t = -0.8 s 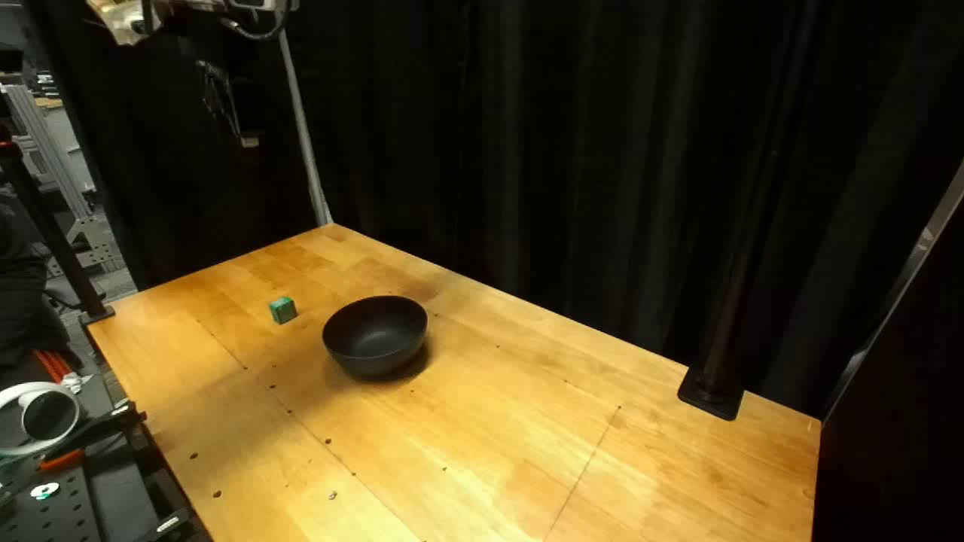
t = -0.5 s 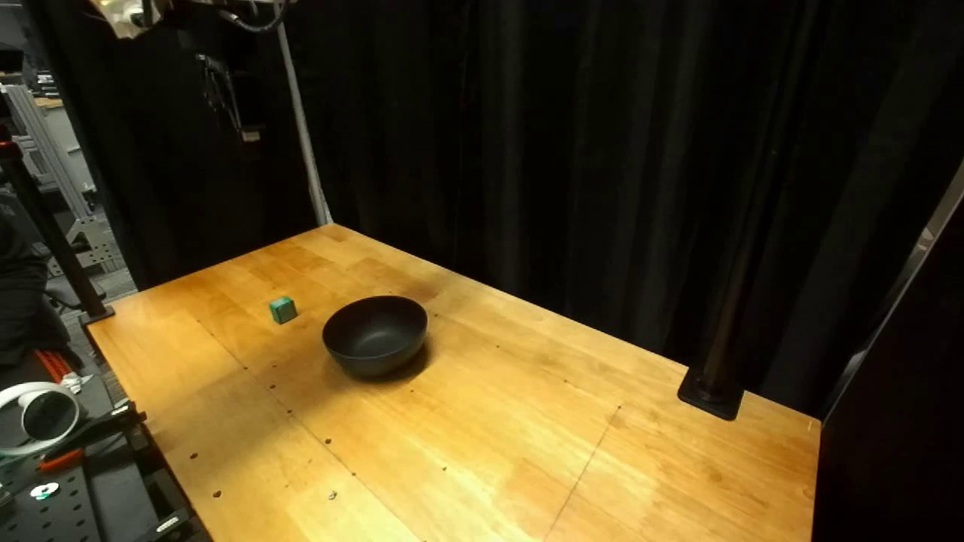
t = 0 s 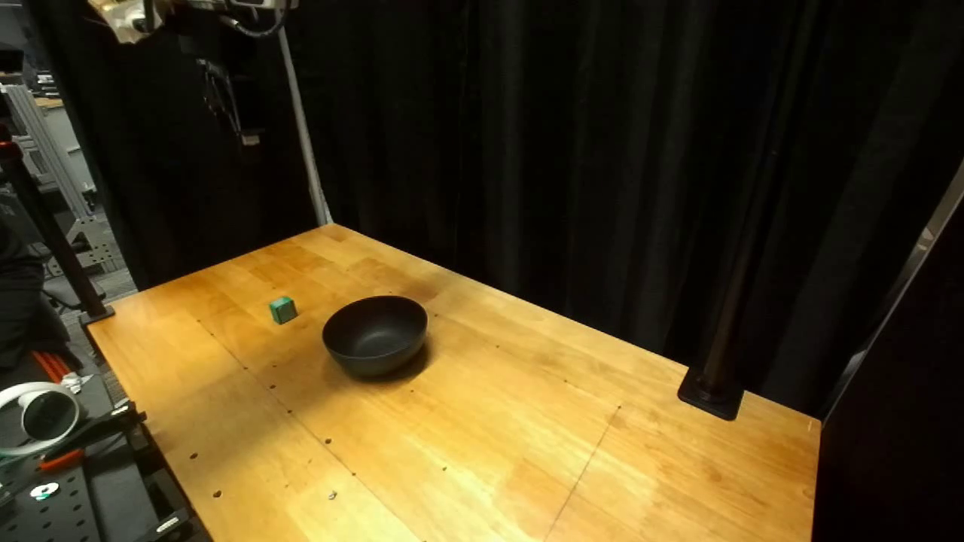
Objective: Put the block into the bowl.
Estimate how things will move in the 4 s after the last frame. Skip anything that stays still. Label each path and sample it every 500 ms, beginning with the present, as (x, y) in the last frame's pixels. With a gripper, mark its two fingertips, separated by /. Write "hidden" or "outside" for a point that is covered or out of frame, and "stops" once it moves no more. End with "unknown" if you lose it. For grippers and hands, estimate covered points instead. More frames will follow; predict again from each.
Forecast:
green block: (283, 310) (283, 310) (283, 310) (283, 310) (282, 309) (289, 297) (320, 265) (363, 255) (369, 286)
gripper: (255, 162)/(233, 143) (252, 208)/(226, 192) (263, 263)/(238, 246) (283, 301)/(263, 281) (294, 313)/(283, 302) (297, 305)/(292, 299) (329, 267)/(323, 263) (377, 254)/(371, 251) (381, 286)/(376, 283)

